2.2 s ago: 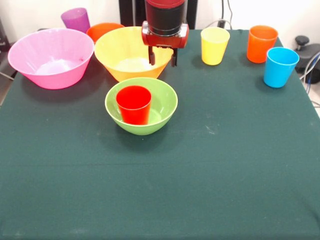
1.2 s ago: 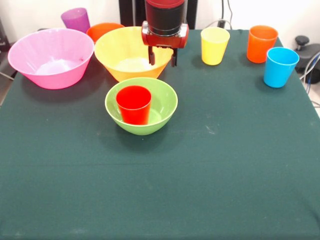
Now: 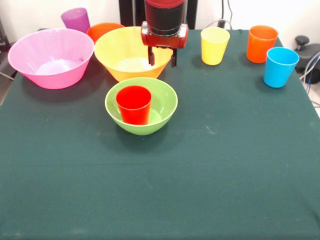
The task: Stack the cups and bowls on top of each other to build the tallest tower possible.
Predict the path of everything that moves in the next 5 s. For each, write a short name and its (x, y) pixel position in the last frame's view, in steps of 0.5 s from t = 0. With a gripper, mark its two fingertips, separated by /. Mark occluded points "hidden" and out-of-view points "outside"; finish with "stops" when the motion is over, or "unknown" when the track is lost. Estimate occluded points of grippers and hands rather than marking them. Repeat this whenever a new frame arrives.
large yellow-orange bowl: (134, 54) (134, 54) (134, 54) (134, 54) (132, 54) (131, 54) (131, 55) (128, 55) (125, 56) (121, 58) (121, 58)
green bowl: (142, 106) (142, 106) (142, 106) (142, 106) (142, 106) (142, 106) (142, 106) (142, 107) (142, 108) (143, 111) (144, 114)
red cup: (134, 106) (134, 106) (134, 106) (134, 106) (134, 106) (134, 106) (134, 106) (134, 106) (135, 108) (135, 111) (136, 114)
gripper: (174, 65)/(159, 64) (174, 67)/(158, 66) (173, 68)/(157, 67) (173, 68)/(157, 67) (169, 68)/(161, 67) (166, 68)/(163, 67) (166, 68)/(163, 67) (164, 63)/(161, 63) (158, 55)/(158, 55) (153, 54)/(153, 54) (154, 54)/(154, 54)

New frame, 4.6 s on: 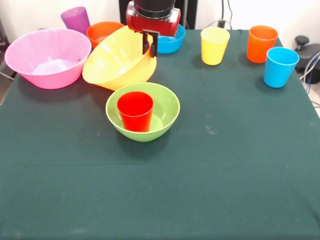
large yellow-orange bowl: (121, 58) (122, 58) (124, 52) (125, 50) (125, 50) (125, 50) (122, 49) (120, 51) (123, 61) (126, 68) (129, 71)
gripper: (153, 55)/(153, 55) (155, 53)/(155, 53) (160, 48)/(160, 48) (163, 42)/(163, 42) (167, 42)/(167, 42) (170, 42)/(170, 42) (167, 39)/(167, 39) (166, 40)/(166, 40) (169, 55)/(169, 55) (170, 69)/(170, 69) (172, 76)/(172, 76)

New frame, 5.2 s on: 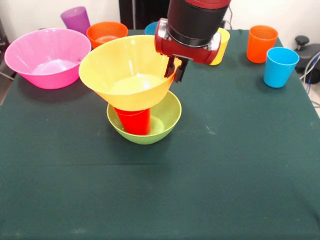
large yellow-orange bowl: (130, 72) (132, 74) (125, 75) (114, 82) (103, 91) (99, 99) (88, 123) (85, 139) (91, 151) stops
green bowl: (144, 114) (144, 114) (144, 114) (144, 114) (144, 114) (144, 114) (144, 114) (151, 114) (168, 109) (175, 108) (175, 108)
red cup: (134, 113) (134, 114) (135, 114) (135, 114) (135, 115) (136, 115) (137, 115) (149, 113) (173, 106) (182, 104) (182, 104)
gripper: (174, 79)/(174, 79) (175, 84)/(175, 84) (170, 84)/(170, 84) (162, 93)/(162, 93) (155, 102)/(155, 102) (152, 104)/(152, 104) (143, 119)/(143, 119) (138, 141)/(138, 141) (141, 167)/(141, 167) stops

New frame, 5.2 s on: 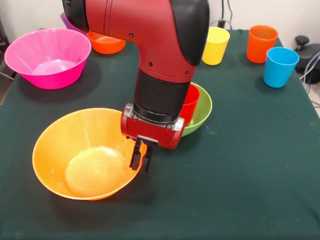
large yellow-orange bowl: (90, 154) (90, 154) (90, 154) (90, 154) (89, 154) (98, 152) (100, 151) (99, 151) (100, 156) (102, 155) (102, 155)
gripper: (140, 169)/(140, 169) (140, 170)/(140, 170) (140, 170)/(140, 170) (140, 170)/(140, 170) (140, 170)/(140, 170) (153, 179)/(132, 173) (154, 180)/(134, 174) (154, 180)/(135, 174) (156, 162)/(137, 156) (159, 132)/(140, 125) (160, 128)/(141, 121)

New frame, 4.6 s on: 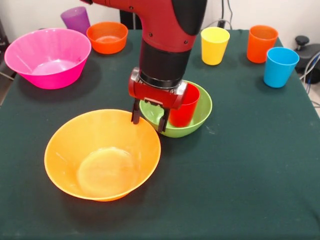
gripper: (159, 130)/(140, 123) (161, 128)/(142, 121) (167, 119)/(148, 113) (172, 106)/(153, 100) (175, 99)/(155, 93) (177, 98)/(157, 92) (182, 99)/(162, 93) (182, 96)/(163, 91) (184, 90)/(165, 84) (185, 92)/(166, 86) (184, 103)/(164, 97)

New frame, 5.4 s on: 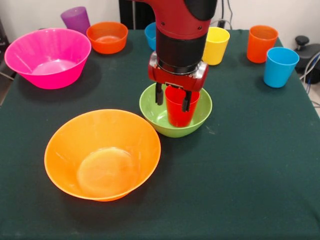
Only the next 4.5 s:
gripper: (183, 109)/(164, 103) (183, 110)/(164, 105) (183, 103)/(163, 97) (178, 85)/(158, 79) (176, 85)/(156, 79) (180, 88)/(160, 82) (179, 92)/(160, 87) (176, 95)/(158, 90) (176, 97)/(158, 92) (176, 101)/(158, 96)

